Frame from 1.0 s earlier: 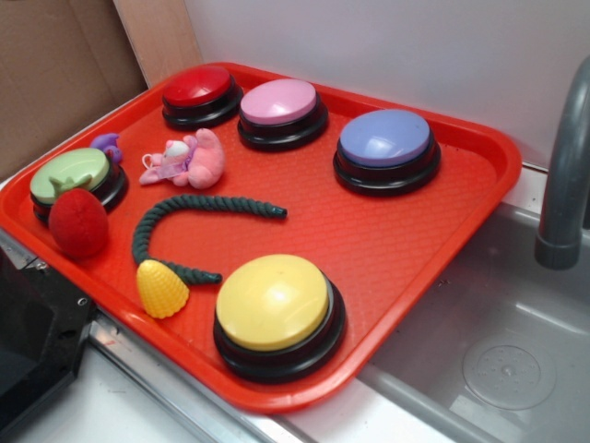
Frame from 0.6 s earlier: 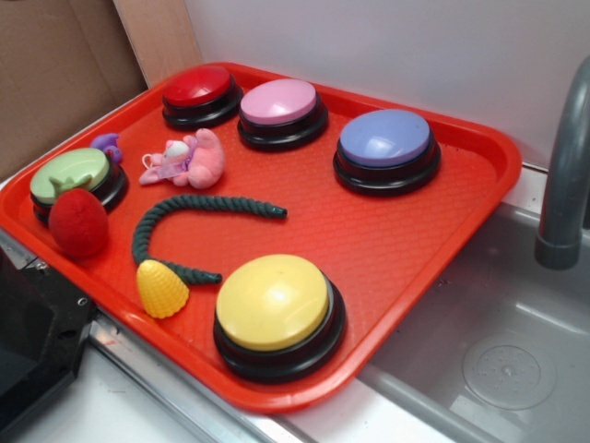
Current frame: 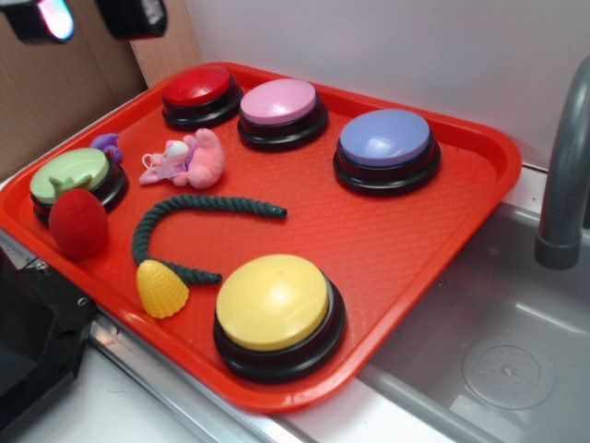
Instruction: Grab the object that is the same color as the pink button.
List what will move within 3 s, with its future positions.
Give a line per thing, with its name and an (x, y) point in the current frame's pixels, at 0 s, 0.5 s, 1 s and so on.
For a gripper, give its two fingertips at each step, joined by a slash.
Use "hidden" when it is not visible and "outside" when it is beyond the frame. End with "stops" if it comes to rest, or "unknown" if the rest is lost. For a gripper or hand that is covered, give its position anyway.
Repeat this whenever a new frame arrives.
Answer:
pink plush bunny: (188, 161) (189, 160) (192, 155) (193, 160) (188, 153) (173, 123) (154, 70)
robot's right gripper: (72, 44)/(147, 37) (159, 120)/(231, 104) (185, 165)/(253, 157) (180, 183)/(244, 177) (192, 181)/(229, 177) (182, 146)/(212, 149) (157, 48)/(178, 59)

